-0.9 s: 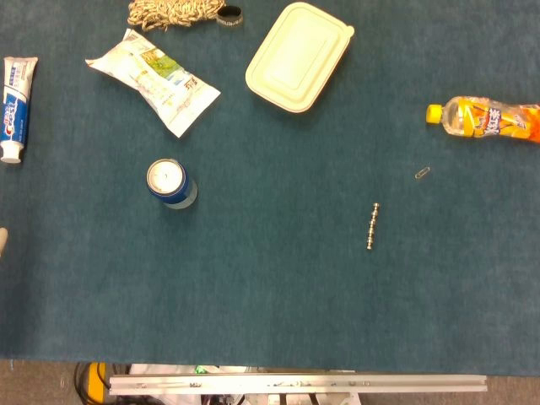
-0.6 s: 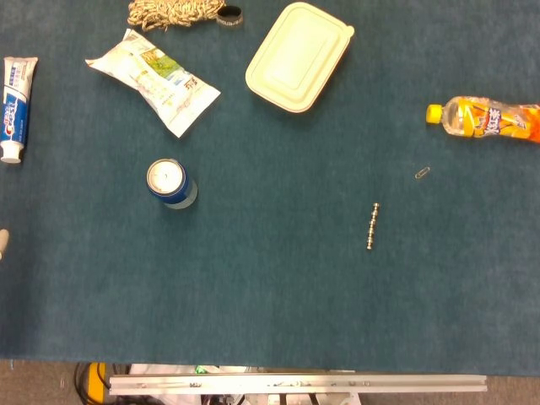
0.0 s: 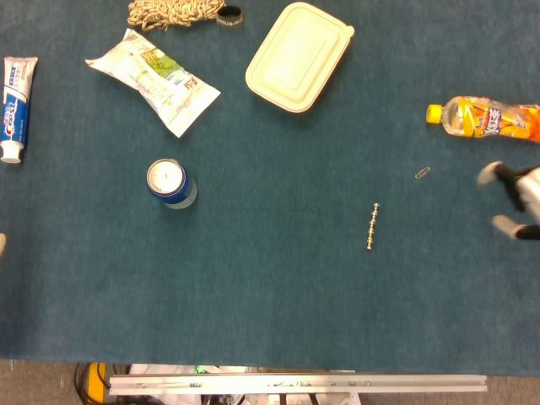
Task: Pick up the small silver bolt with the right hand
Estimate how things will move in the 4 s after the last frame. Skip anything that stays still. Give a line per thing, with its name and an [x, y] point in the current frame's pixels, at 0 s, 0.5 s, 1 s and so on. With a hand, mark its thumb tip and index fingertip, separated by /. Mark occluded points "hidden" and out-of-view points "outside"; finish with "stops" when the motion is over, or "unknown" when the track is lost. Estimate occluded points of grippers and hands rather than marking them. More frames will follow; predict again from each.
small silver beaded bolt: [373, 226] [373, 226] [373, 226] [373, 226] [373, 226] [371, 223] [372, 218] [384, 201] [401, 181]
right robot hand: [495, 220]/[481, 181] [412, 246]/[394, 228] [389, 250]/[372, 238] [381, 246]/[366, 236] [376, 246]/[363, 236] [370, 242]/[362, 236] [370, 237]/[363, 231] [381, 221]/[375, 214] [396, 202]/[391, 192]

